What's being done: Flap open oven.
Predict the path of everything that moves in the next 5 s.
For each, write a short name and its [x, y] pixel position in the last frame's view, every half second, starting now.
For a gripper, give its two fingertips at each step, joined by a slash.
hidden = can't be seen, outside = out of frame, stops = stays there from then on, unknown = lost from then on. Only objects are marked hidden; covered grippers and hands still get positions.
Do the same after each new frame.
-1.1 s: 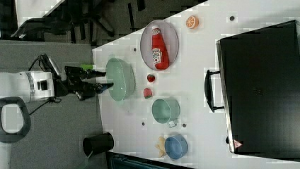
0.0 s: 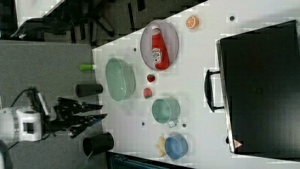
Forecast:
oven door with black handle: [217, 91] [217, 91] [217, 91] [217, 91] [217, 91] [217, 91] [217, 91] [216, 90] [213, 90] stops
black robot gripper: [107, 115]/[103, 106] [126, 110]/[121, 104] [144, 106]/[140, 102] [174, 102]/[169, 99] [208, 98]/[202, 97] [218, 99]/[211, 98] [221, 95]/[214, 94] [216, 94]/[211, 93] [208, 92]/[204, 92] [200, 91]/[197, 90] [201, 91]/[199, 90]

